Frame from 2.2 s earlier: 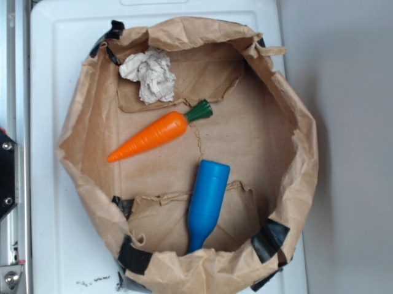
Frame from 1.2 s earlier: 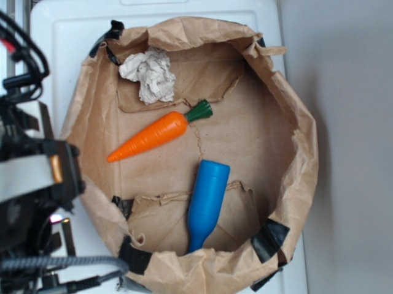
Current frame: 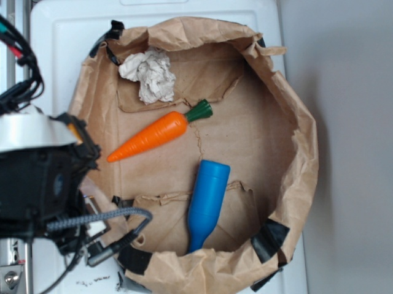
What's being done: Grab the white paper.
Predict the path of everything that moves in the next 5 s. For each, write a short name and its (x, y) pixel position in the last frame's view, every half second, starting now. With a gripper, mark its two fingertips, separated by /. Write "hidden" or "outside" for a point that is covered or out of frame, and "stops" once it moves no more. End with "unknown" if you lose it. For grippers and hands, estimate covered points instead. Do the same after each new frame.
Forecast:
orange toy carrot: (162, 130) (162, 130) (162, 130) (162, 130) (162, 130) (162, 130) (162, 129) (160, 125) (160, 123) (160, 127) (160, 139)
black robot gripper: (56, 156)/(85, 217) (123, 130)/(161, 192) (138, 104)/(182, 164) (154, 79)/(203, 135) (138, 73)/(188, 125) (137, 74)/(184, 117) (145, 77)/(190, 119) (138, 78)/(181, 119) (129, 83)/(169, 124) (122, 93)/(158, 132) (138, 93)/(173, 132)

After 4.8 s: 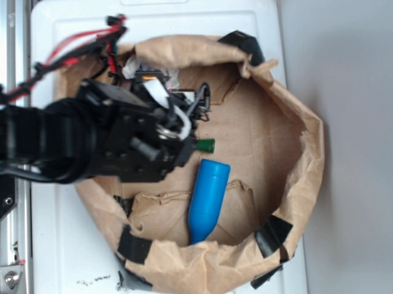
crumpled white paper: (152, 75) (155, 76) hidden hidden hidden (156, 75) (168, 76) (171, 75) (170, 75) hidden hidden
orange toy carrot: (160, 139) hidden (161, 132) (161, 130) (161, 130) hidden hidden hidden hidden (161, 126) (161, 126)
black robot gripper: (129, 95)/(163, 135) (148, 89)/(186, 128) (158, 80)/(200, 123) (156, 63)/(201, 108) (152, 72)/(192, 113) (151, 78)/(190, 120) (157, 86)/(188, 119) (167, 94)/(182, 109) (168, 96)/(178, 107) (177, 76)/(189, 88) (157, 52)/(200, 95)

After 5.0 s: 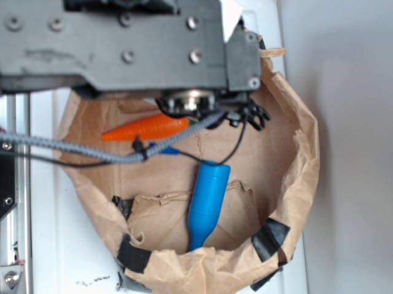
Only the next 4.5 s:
black robot gripper: (157, 52)/(200, 95) (159, 50)/(202, 92) (160, 48)/(205, 90) (162, 46)/(207, 87) (149, 52)/(190, 95) (150, 65)/(188, 102) (163, 78)/(178, 94) (173, 65)/(189, 81) (168, 94)/(183, 113) (160, 126)/(174, 147)

